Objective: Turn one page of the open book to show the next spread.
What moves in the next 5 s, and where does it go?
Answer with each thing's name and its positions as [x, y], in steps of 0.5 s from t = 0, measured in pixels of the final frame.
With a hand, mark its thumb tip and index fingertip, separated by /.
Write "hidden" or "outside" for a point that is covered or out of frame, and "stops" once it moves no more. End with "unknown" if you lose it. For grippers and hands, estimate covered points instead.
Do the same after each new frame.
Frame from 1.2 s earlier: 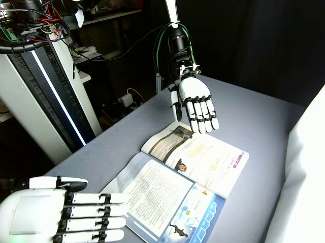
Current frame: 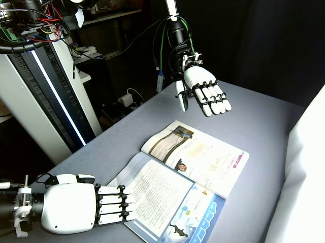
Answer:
printed book page: [163, 201] [164, 201] [172, 196] [183, 179] [193, 163] [196, 159] stops
left white robot hand: [93, 180]/[132, 190] [97, 180]/[134, 190] [106, 175]/[143, 184] [121, 160]/[157, 167] [139, 131]/[174, 130] [140, 111]/[175, 103] [133, 99]/[168, 87] [116, 123]/[156, 120] [100, 151]/[144, 159] [92, 158]/[135, 173] [88, 156]/[129, 171]
right white robot hand: [185, 110]/[209, 115] [185, 109]/[210, 112] [185, 108]/[210, 112] [186, 107]/[211, 111] [184, 107]/[211, 113] [183, 108]/[210, 114] [184, 109]/[207, 116] [181, 106]/[207, 111] [176, 102]/[208, 105] [173, 100]/[208, 103] [176, 99]/[210, 99]

